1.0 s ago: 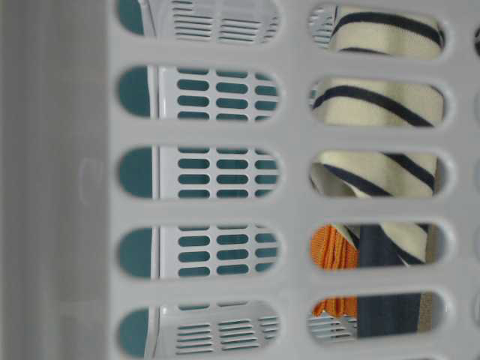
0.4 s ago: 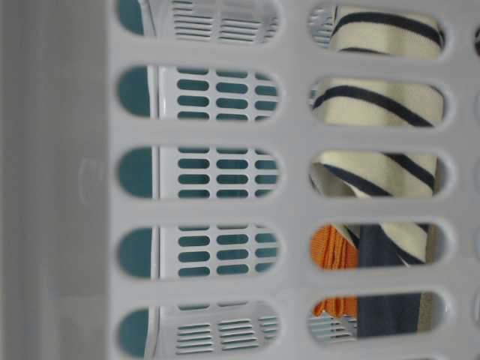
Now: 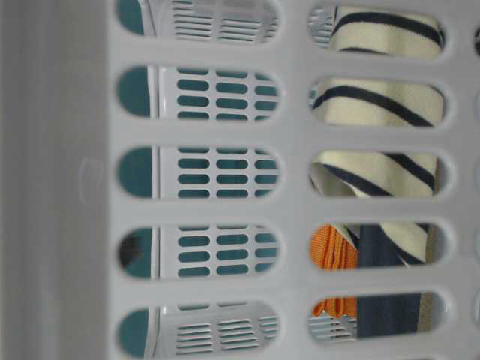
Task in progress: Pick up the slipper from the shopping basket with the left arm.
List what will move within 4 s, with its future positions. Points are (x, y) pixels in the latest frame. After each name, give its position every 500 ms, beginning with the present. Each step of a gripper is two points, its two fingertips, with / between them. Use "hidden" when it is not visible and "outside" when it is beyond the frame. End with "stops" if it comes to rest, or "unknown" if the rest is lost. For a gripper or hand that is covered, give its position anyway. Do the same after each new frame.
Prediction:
cream and navy striped slipper: (387, 169) (387, 169) (393, 169) (342, 169) (179, 207) (144, 216) (145, 216) (149, 215) (150, 215)
black robot gripper: (141, 252)/(97, 289) (256, 130)/(213, 214) (403, 116)/(387, 144) (303, 114)/(301, 136) (114, 148)/(117, 165) (74, 156)/(78, 173) (76, 156)/(79, 173) (79, 155)/(83, 172) (81, 155)/(84, 172)

